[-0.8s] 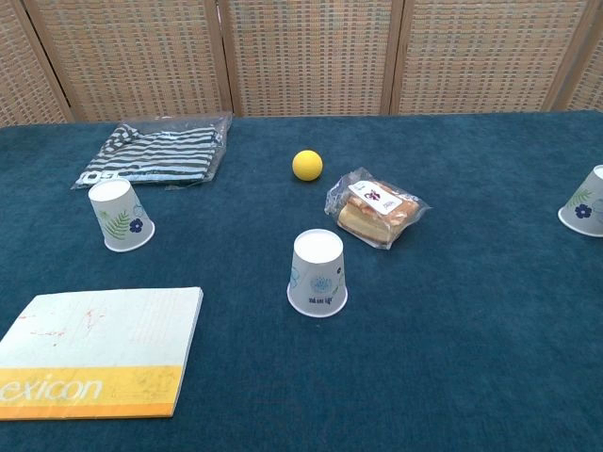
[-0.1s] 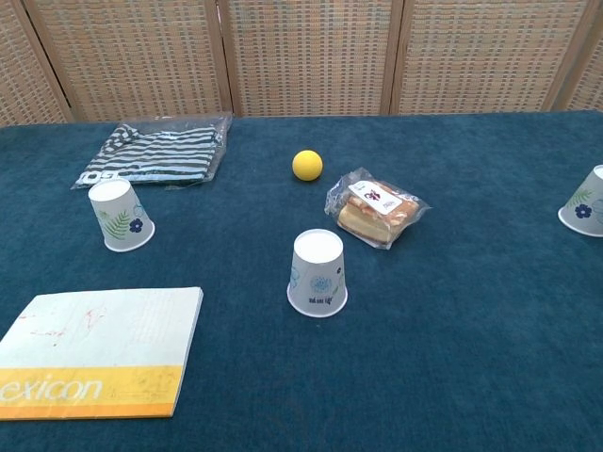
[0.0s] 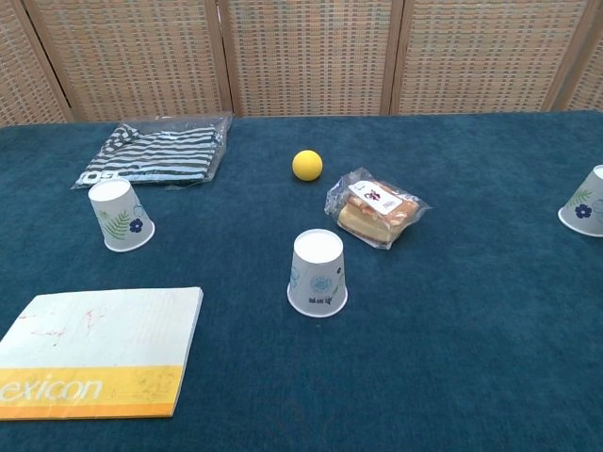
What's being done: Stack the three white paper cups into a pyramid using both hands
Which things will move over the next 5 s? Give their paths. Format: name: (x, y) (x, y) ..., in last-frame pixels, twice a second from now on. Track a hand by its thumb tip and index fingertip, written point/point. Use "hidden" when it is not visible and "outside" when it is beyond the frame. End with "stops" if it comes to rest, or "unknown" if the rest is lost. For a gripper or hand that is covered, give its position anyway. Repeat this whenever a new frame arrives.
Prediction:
white floral paper cup: (122, 215) (122, 215) (122, 215) (123, 211) (152, 199) (198, 220) (238, 258) (252, 266) stops
left robot hand: outside (75, 227)/(115, 145) (99, 222)/(130, 161) (117, 210)/(137, 176) (145, 195)/(162, 166) (190, 219)/(213, 187) (231, 261)/(264, 224) (248, 274)/(301, 207) (207, 250)/(262, 149) outside outside

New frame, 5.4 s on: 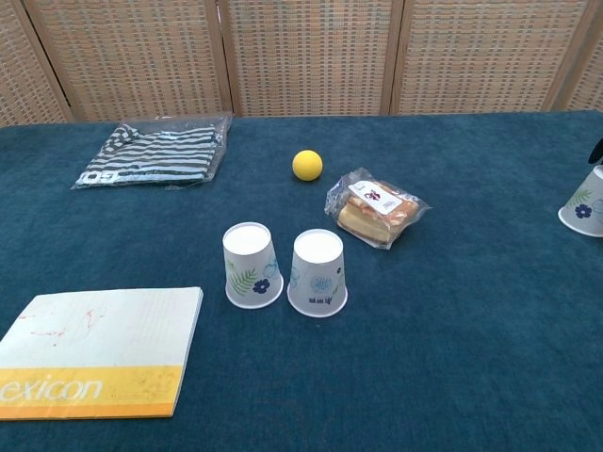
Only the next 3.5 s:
white floral paper cup: (594, 202) (579, 185) (496, 137) (390, 144) (297, 194) (287, 206) (286, 210) (286, 212)
right robot hand: (601, 204)/(590, 161) (591, 185)/(576, 155) (513, 137)/(490, 102) (405, 146)/(375, 106) (302, 198)/(270, 157) (289, 212)/(259, 172) (283, 219)/(229, 147) (318, 177)/(241, 78)

